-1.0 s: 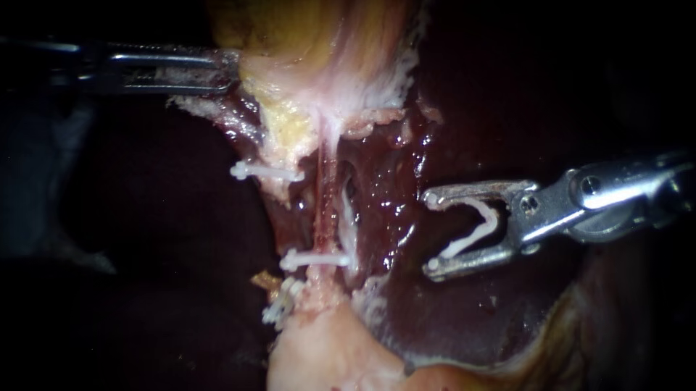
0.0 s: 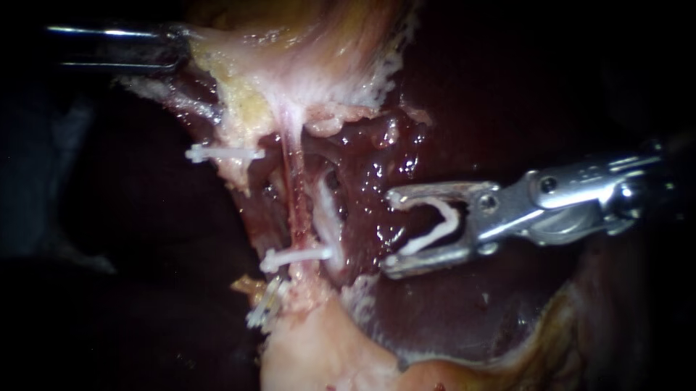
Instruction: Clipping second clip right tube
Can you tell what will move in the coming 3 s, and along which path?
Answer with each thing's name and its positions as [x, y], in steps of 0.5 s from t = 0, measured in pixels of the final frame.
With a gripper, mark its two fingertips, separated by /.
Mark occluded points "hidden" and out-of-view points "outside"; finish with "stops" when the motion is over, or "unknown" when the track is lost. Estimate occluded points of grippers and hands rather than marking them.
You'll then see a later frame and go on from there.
white surgical clip: [427, 229] [348, 235] [302, 239] [294, 258] [287, 276] [283, 276] [281, 272]
right gripper: [388, 198]/[384, 268] [316, 210]/[306, 270] [271, 216]/[258, 270] [256, 235]/[248, 292] [241, 254]/[238, 314] [235, 263]/[235, 301] [232, 268]/[234, 285]

